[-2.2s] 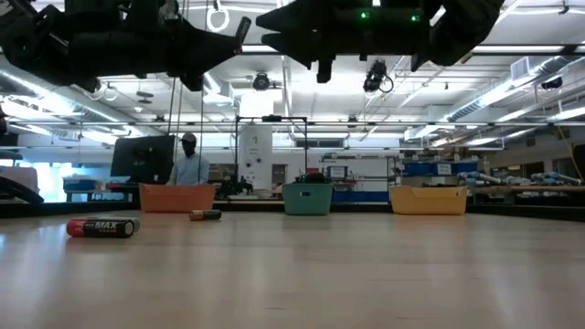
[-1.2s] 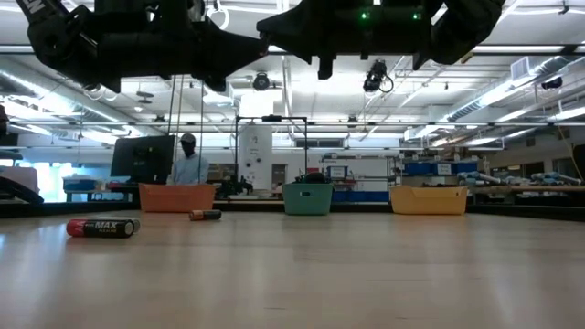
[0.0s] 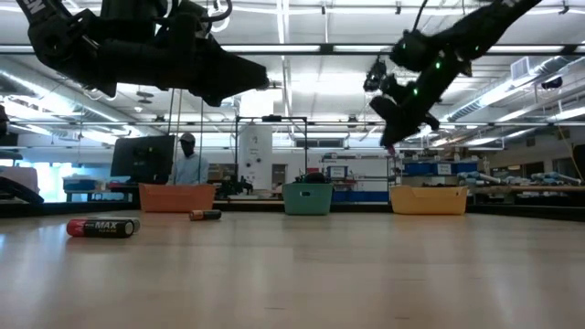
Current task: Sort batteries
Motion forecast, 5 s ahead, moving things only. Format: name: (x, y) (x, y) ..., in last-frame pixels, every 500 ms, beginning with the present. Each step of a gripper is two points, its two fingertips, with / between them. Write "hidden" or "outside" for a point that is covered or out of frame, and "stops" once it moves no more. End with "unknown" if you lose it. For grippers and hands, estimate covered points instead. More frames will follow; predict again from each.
black battery with red end: (389, 148) (420, 192) hidden hidden hidden hidden hidden hidden hidden hidden hidden
robot's left gripper: (266, 81)/(265, 72) (266, 81)/(265, 72) (266, 81)/(265, 72) (267, 88)/(266, 81) (245, 142)/(245, 142) (222, 154)/(222, 154) (230, 151)/(230, 151) (227, 155)/(227, 155) (225, 157)/(225, 156) stops
robot's right gripper: (380, 146)/(383, 146) (411, 193)/(415, 193) (417, 200)/(423, 199) (418, 190)/(424, 188) (392, 140)/(392, 140) (419, 127)/(419, 128) outside outside outside outside outside

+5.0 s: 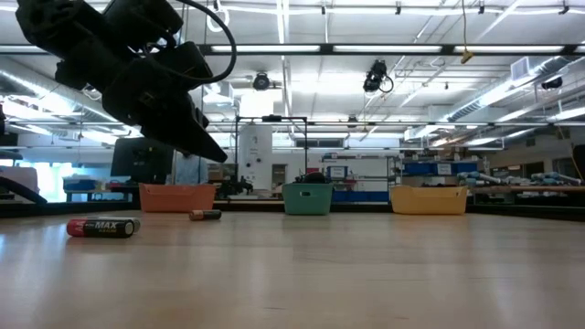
dark battery: hidden hidden hidden hidden (368, 81) (309, 33) (307, 32) (305, 33) (303, 22) (285, 46) (253, 89)
robot's left gripper: (223, 159)/(223, 159) (224, 159)/(223, 158) (223, 159)/(223, 159) (238, 137)/(238, 137) (281, 68)/(281, 65) (296, 57)/(295, 34) (304, 40)/(304, 15) (317, 40)/(318, 21) (318, 30)/(318, 23) (311, 30)/(310, 24) (255, 104)/(257, 102)
robot's right gripper: outside outside outside outside (379, 92)/(375, 78) (312, 42)/(313, 30) (311, 42)/(312, 29) (308, 39)/(309, 26) (308, 39)/(309, 28) (321, 45)/(322, 32) (328, 115)/(328, 115)

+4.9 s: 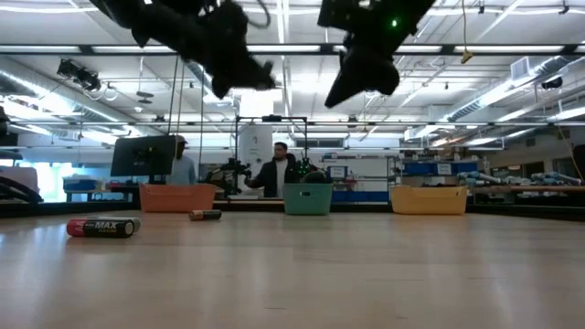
dark battery: (266, 73) (199, 154) hidden hidden hidden hidden hidden hidden hidden hidden hidden
silver-grey battery: (113, 225) (113, 225) (113, 225) (113, 225) (113, 225) (113, 225) (113, 225) (113, 225) (113, 225) (188, 194) (262, 162)
robot's left gripper: (273, 83)/(274, 79) (196, 161)/(199, 161) (175, 205)/(178, 205) (185, 191)/(193, 191) (208, 136)/(209, 135) (174, 114)/(174, 113) (102, 164)/(93, 162) (109, 213)/(81, 214) (118, 228)/(93, 233) (157, 212)/(153, 213) (268, 141)/(269, 141)
robot's right gripper: (329, 104)/(329, 104) (336, 144)/(336, 144) (337, 147)/(337, 147) (337, 147)/(337, 146) (338, 136)/(338, 135) (342, 139)/(342, 139) (341, 138)/(341, 138) (341, 138)/(341, 138) (341, 139)/(341, 138) (342, 139)/(342, 138) (353, 144)/(353, 143)

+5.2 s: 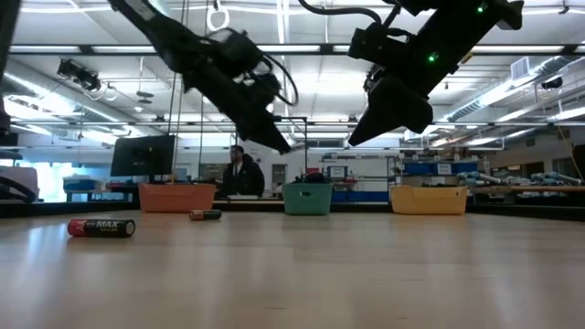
copper and black battery: (206, 215) (206, 215) (206, 215) (206, 215) (206, 215) (206, 215) (206, 215) (208, 215) (212, 215) (204, 192) (185, 168)
robot's left gripper: (286, 150)/(287, 149) (302, 186)/(303, 186) (297, 197)/(298, 196) (297, 196)/(298, 196) (301, 180)/(302, 180) (279, 137)/(280, 137) (224, 128)/(224, 128) (199, 191)/(203, 187) (198, 217)/(204, 219) (217, 203)/(219, 204) (179, 160)/(182, 161)
robot's right gripper: (353, 143)/(353, 143) (353, 144)/(353, 144) (352, 143)/(353, 143) (352, 143)/(352, 143) (353, 144)/(353, 143) (328, 141)/(328, 141) (298, 99)/(298, 100) (298, 100)/(298, 100) (300, 103)/(300, 103) (301, 105)/(301, 105) (304, 110)/(304, 110)

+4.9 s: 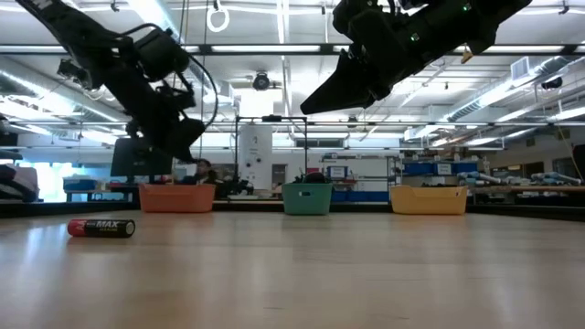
copper and black battery: (190, 162) (175, 181) hidden hidden hidden hidden hidden hidden hidden hidden hidden
robot's left gripper: (189, 160)/(191, 161) (175, 187)/(178, 188) (174, 195)/(176, 196) (184, 187)/(190, 188) (221, 141)/(222, 141) (236, 112)/(236, 112) (237, 107)/(237, 107) (237, 108)/(237, 108) stops
robot's right gripper: (304, 109)/(304, 110) (303, 109)/(303, 109) (303, 109)/(303, 109) (306, 118)/(306, 118) (326, 137)/(326, 137) (337, 175)/(337, 175) (470, 188)/(470, 190) outside outside outside outside

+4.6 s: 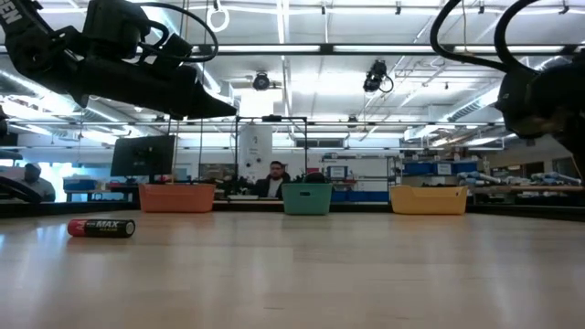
silver-grey battery: hidden hidden (436, 186) (330, 149) (314, 154) hidden hidden hidden hidden hidden hidden
robot's left gripper: (236, 112)/(236, 112) (236, 112)/(236, 112) (236, 112)/(236, 112) (237, 108)/(237, 108) (237, 107)/(237, 107) (237, 108)/(237, 108) (237, 108)/(237, 108) (238, 107)/(238, 107) (238, 113)/(238, 112) (216, 131)/(215, 131) (141, 180)/(123, 175)
robot's right gripper: outside outside (416, 188)/(418, 189) (314, 131)/(316, 132) (298, 165)/(300, 165) (302, 196)/(304, 195) (303, 195)/(306, 195) (298, 165)/(298, 165) (283, 148)/(283, 148) (315, 122)/(315, 122) (319, 126)/(319, 127)

